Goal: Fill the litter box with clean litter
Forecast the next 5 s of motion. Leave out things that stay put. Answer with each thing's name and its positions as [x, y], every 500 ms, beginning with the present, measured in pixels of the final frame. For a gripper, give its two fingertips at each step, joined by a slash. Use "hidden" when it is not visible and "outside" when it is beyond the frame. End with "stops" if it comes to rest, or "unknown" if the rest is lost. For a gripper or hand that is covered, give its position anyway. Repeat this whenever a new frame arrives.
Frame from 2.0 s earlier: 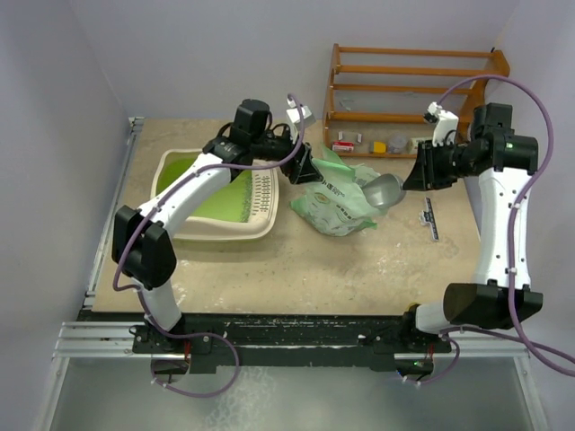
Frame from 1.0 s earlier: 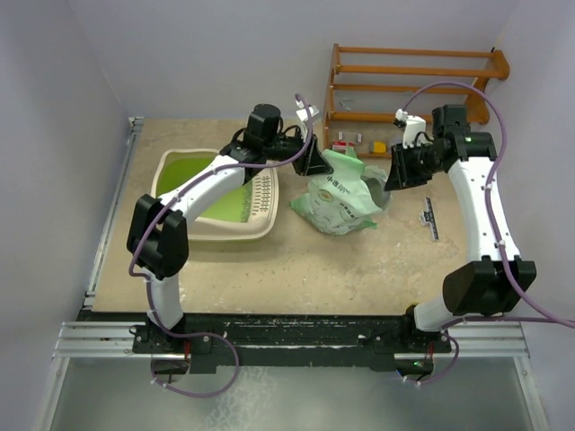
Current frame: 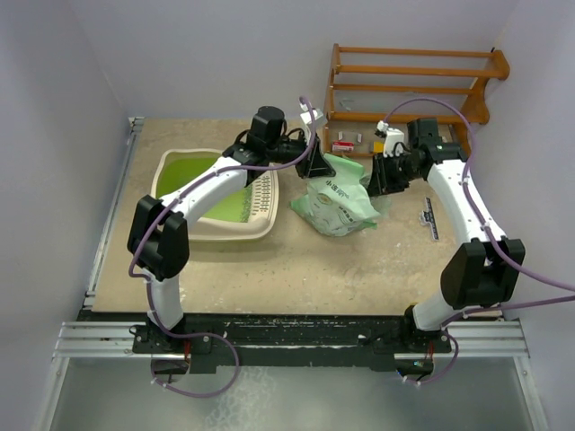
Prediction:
metal scoop: [363, 194] hidden hidden hidden hidden hidden hidden [365, 190] [376, 190] [385, 190] [393, 186]
robot's left gripper: [335, 172]/[336, 173] [337, 170]/[337, 171] [339, 171]/[340, 172] [338, 175]/[339, 175] [342, 180]/[343, 181] [340, 178]/[341, 179] [333, 162]/[337, 166] [325, 151]/[329, 155] [319, 143]/[323, 148] [316, 143]/[320, 148] [312, 139]/[317, 144]
robot's right gripper: [369, 195]/[375, 194] [359, 197]/[365, 197] [355, 198]/[360, 198] [346, 197]/[349, 197] [348, 199]/[349, 200] [360, 198]/[361, 199] [366, 192]/[367, 194] [381, 184]/[382, 186] [397, 185]/[398, 187] [408, 186]/[410, 189] [421, 183]/[422, 185]

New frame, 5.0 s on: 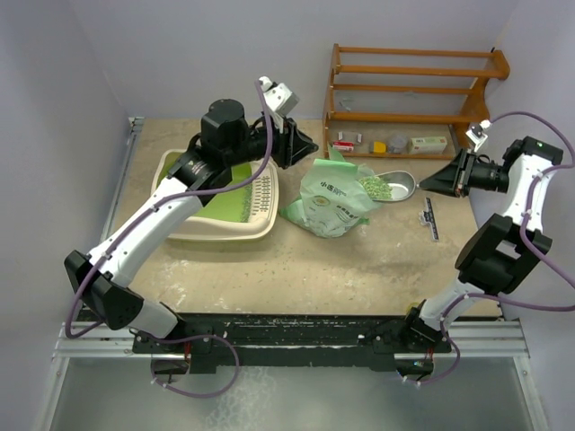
metal scoop: [393, 187] [395, 182] [397, 178] [399, 174] [401, 166] [401, 153] [395, 144] [375, 137] [360, 124] [342, 125] [323, 127]
scoopful of green litter pellets: [375, 188] [375, 183] [378, 178] [380, 172] [382, 164] [381, 151] [374, 142] [357, 137] [343, 127] [326, 130] [308, 133]
robot's left gripper: [312, 139]/[317, 145] [309, 144]/[314, 149] [307, 143]/[312, 148] [305, 140]/[310, 145] [299, 133]/[303, 137] [295, 130]/[300, 134] [290, 127]/[295, 130] [284, 126]/[289, 129] [280, 129]/[285, 133] stops
robot's right gripper: [421, 183]/[422, 185] [423, 181]/[424, 184] [429, 179]/[429, 182] [429, 176]/[429, 178] [434, 169]/[433, 172] [440, 154]/[440, 156] [427, 146]/[426, 149] [408, 136]/[407, 139] [390, 117]/[389, 121] [373, 121]/[371, 124] [352, 119]/[351, 122]

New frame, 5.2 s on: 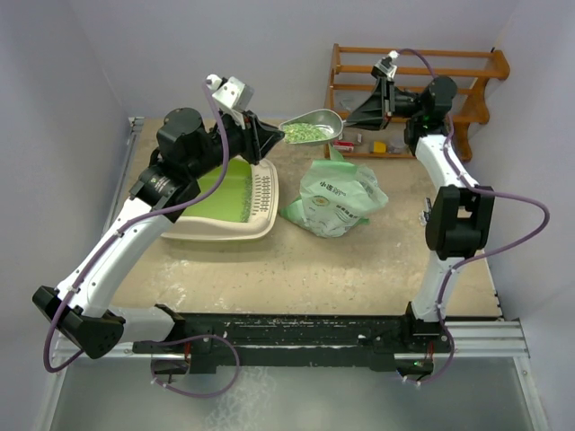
metal scoop: [316, 127] [292, 135] [276, 138] [270, 136] [255, 158] [247, 162] [240, 164] [230, 166] [221, 166] [224, 161] [237, 146]
scoopful of green litter pellets: [303, 134] [282, 142] [267, 147] [262, 146] [247, 166] [238, 176] [230, 186] [226, 195] [223, 203] stops
robot's left gripper: [277, 128]/[282, 131] [276, 127]/[281, 130] [275, 128]/[280, 131] [274, 128]/[279, 131] [269, 130]/[274, 133] [256, 144]/[261, 147] [242, 152]/[248, 155] [237, 159]/[242, 162] [233, 162]/[238, 164] [233, 164]/[239, 167] [242, 164]/[249, 168]
robot's right gripper: [345, 119]/[344, 122] [319, 122]/[318, 125] [301, 125]/[300, 128] [294, 123]/[294, 126] [280, 141]/[282, 142] [272, 154]/[276, 153] [259, 148]/[263, 145] [248, 142]/[252, 138] [231, 153]/[235, 148] [236, 150]/[239, 145] [251, 135]/[255, 129]

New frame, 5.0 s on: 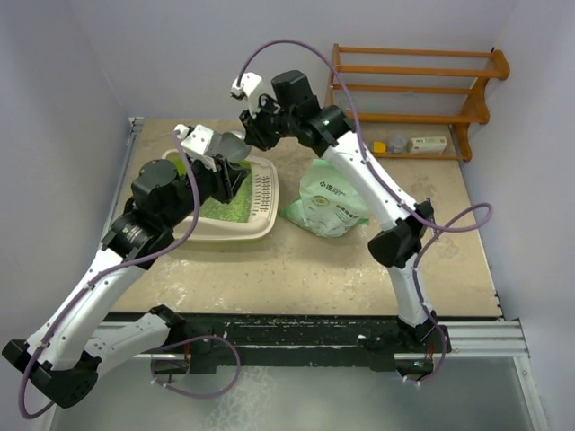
metal scoop: [233, 147] [319, 123] [399, 119] [398, 144] [398, 168] [392, 182] [382, 186] [372, 190] [367, 191] [362, 191] [365, 199]
robot's left gripper: [240, 164]/[247, 168] [264, 159]/[277, 169] [281, 153]/[293, 164] [297, 162]/[307, 173] [311, 167]/[320, 176] [318, 165]/[326, 174] [322, 169]/[325, 173] [326, 174]/[327, 175] [327, 174]/[328, 176] stops
robot's right gripper: [247, 139]/[251, 133] [342, 105]/[349, 99] [437, 120]/[445, 118] [417, 160]/[423, 160] [416, 169]/[423, 169] [415, 180]/[421, 180] [391, 182]/[397, 181] [386, 184]/[391, 183] [375, 182]/[380, 180] [356, 176]/[361, 174] [362, 185]/[366, 183]

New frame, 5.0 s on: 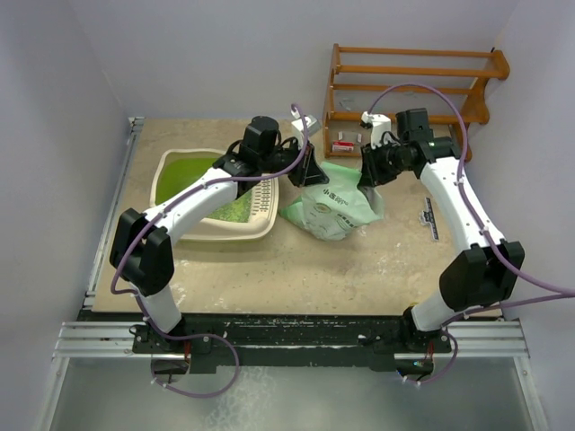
light green litter bag: [337, 202] [346, 209] [349, 212] [351, 215] [352, 217] [354, 219] stops
metal scoop: [364, 198] [375, 211] [379, 215] [382, 216] [385, 218] [387, 220] [387, 221] [386, 219] [386, 226] [386, 226] [389, 230]
robot's left gripper: [328, 178]/[329, 179] [329, 179]/[329, 180] [337, 172]/[338, 173] [336, 183]/[336, 184] [339, 184]/[339, 185] [342, 181]/[343, 182] [347, 196]/[348, 198] [351, 200]/[352, 201] stops
robot's right gripper: [361, 184]/[366, 182] [375, 200]/[380, 197] [375, 195]/[380, 193] [384, 197]/[389, 195] [390, 204]/[396, 202] [391, 207]/[397, 205] [387, 206]/[393, 205] [385, 202]/[391, 201] [384, 215]/[391, 213] [386, 216]/[391, 215] [394, 219]/[400, 217]

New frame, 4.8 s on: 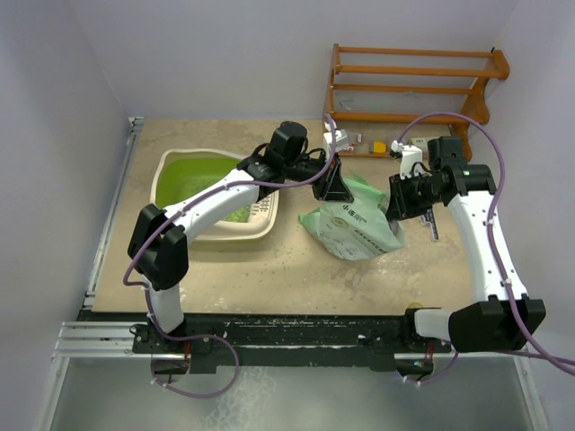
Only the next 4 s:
metal scoop: [388, 228] [389, 233] [389, 232] [388, 229] [383, 222] [379, 216] [380, 218] hidden hidden
robot's left gripper: [353, 197]/[354, 199] [353, 197]/[354, 199] [358, 203]/[358, 205] [360, 209]/[360, 210] [345, 194]/[346, 195] [338, 187]/[339, 189] [339, 184]/[340, 186] stops
robot's right gripper: [390, 217]/[395, 215] [393, 223]/[399, 221] [391, 220]/[397, 218] [389, 217]/[395, 215] [386, 211]/[391, 210] [371, 201]/[375, 201] [373, 204]/[378, 203] [361, 203]/[366, 202] [352, 203]/[358, 202]

